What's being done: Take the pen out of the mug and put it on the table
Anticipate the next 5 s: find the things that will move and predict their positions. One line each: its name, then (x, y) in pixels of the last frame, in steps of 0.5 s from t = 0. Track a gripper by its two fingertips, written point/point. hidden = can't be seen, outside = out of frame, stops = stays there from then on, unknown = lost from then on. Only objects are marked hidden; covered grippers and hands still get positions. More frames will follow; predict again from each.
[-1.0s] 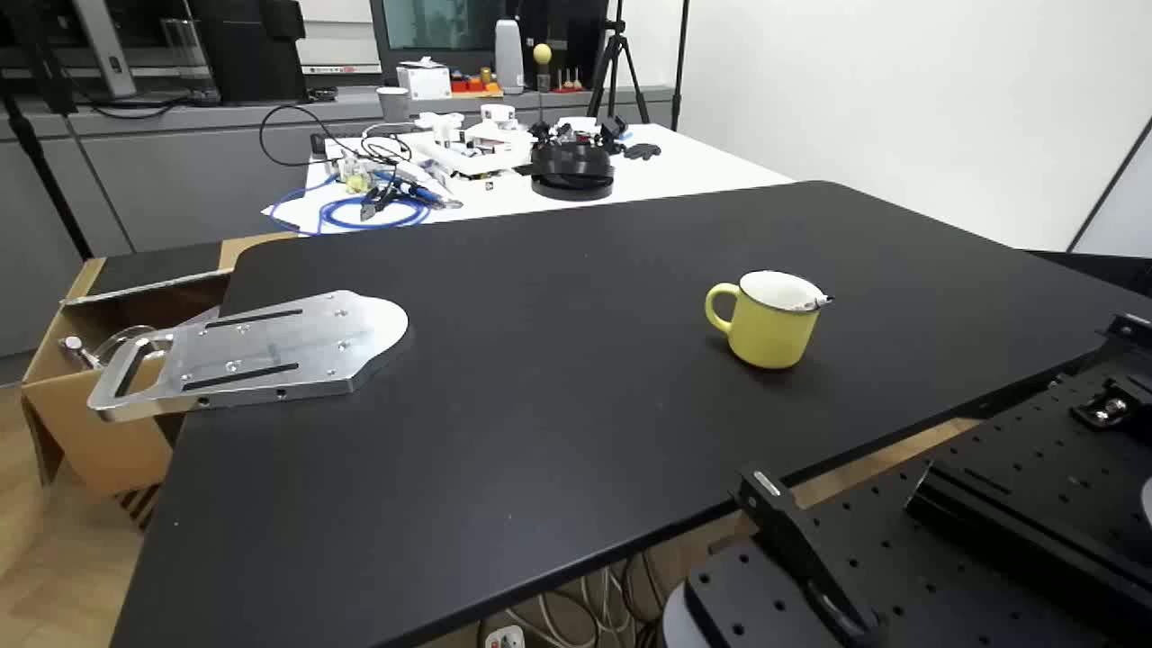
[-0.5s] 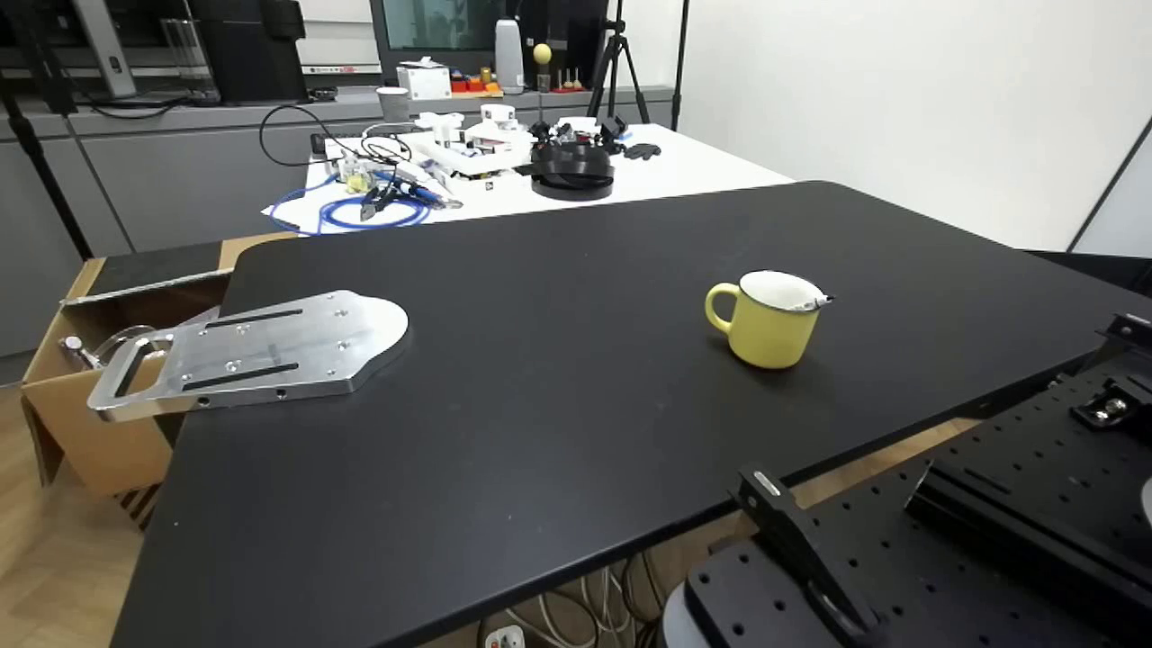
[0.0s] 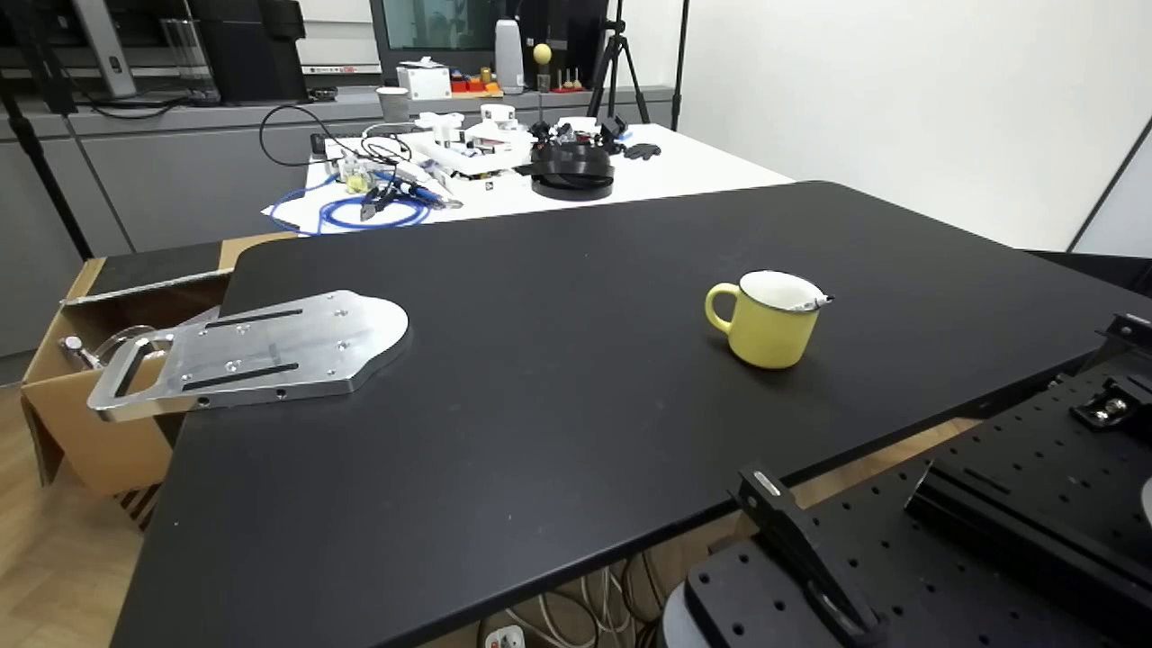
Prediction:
gripper: outside outside outside (933, 52)/(874, 48) (909, 118)/(842, 113) (881, 173)/(817, 170) (865, 208)/(802, 208) (870, 245)/(807, 248) (865, 264)/(799, 264) (862, 283)/(796, 282) (862, 292)/(796, 291)

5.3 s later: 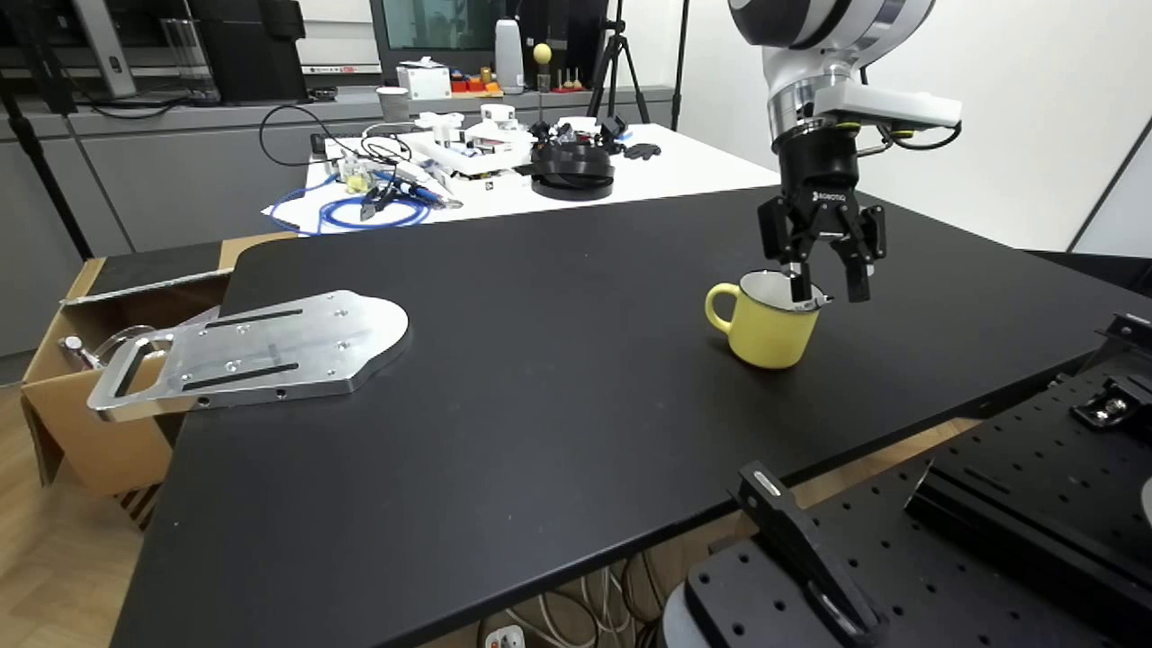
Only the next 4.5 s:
black and white pen: (788, 317) (787, 313) (785, 310) (778, 264) (754, 185) (665, 158) (638, 217) (633, 283) (652, 322) (655, 326)
gripper: (857, 300)/(803, 300) (836, 309)/(817, 308) (833, 303)/(820, 302) (829, 245)/(816, 244) (807, 158)/(794, 154) (713, 146)/(703, 144) (650, 210)/(641, 211) (673, 302)/(664, 305) (692, 340)/(670, 352) (691, 321)/(642, 344)

